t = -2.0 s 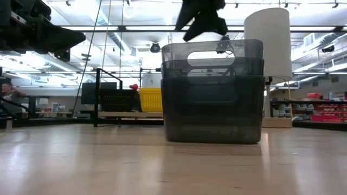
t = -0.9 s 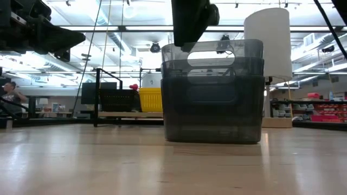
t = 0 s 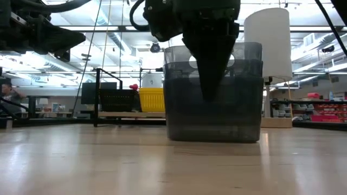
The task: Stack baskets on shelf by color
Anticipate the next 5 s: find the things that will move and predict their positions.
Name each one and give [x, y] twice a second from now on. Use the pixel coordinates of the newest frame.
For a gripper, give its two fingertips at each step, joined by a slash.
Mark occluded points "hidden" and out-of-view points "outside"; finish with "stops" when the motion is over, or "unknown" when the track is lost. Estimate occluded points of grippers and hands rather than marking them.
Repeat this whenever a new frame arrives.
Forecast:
stack of translucent gray baskets: [213, 92] [216, 89] [201, 53] [198, 58] [196, 62] [195, 68] [203, 81] [205, 87] [205, 90] stops
robot's right gripper: [206, 99]/[207, 99] [212, 93]/[212, 93] [195, 58]/[195, 58] [190, 62]/[190, 62] [190, 57]/[190, 58] [189, 65]/[189, 66] [201, 85]/[201, 85] [204, 87]/[204, 87] [203, 87]/[204, 85] [199, 82]/[200, 80] [187, 63]/[190, 61]

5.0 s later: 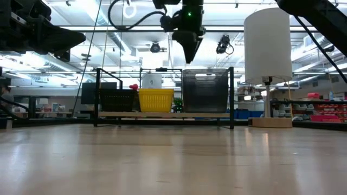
robot's right gripper: [187, 63]/[190, 61] [199, 78]/[201, 75] [195, 58]/[197, 56] [160, 44]/[164, 45] [143, 52]/[147, 53] [149, 75]/[153, 75] [176, 49]/[180, 50] [211, 22]/[213, 26] [240, 12]/[239, 19] [258, 33]/[257, 39] [265, 46]/[263, 53]

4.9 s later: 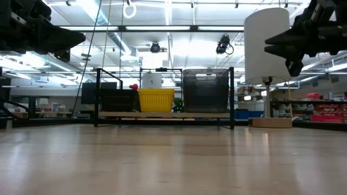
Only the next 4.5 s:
robot's right gripper: [264, 43]/[263, 49] [264, 54]/[263, 60] [265, 65]/[263, 68] stops

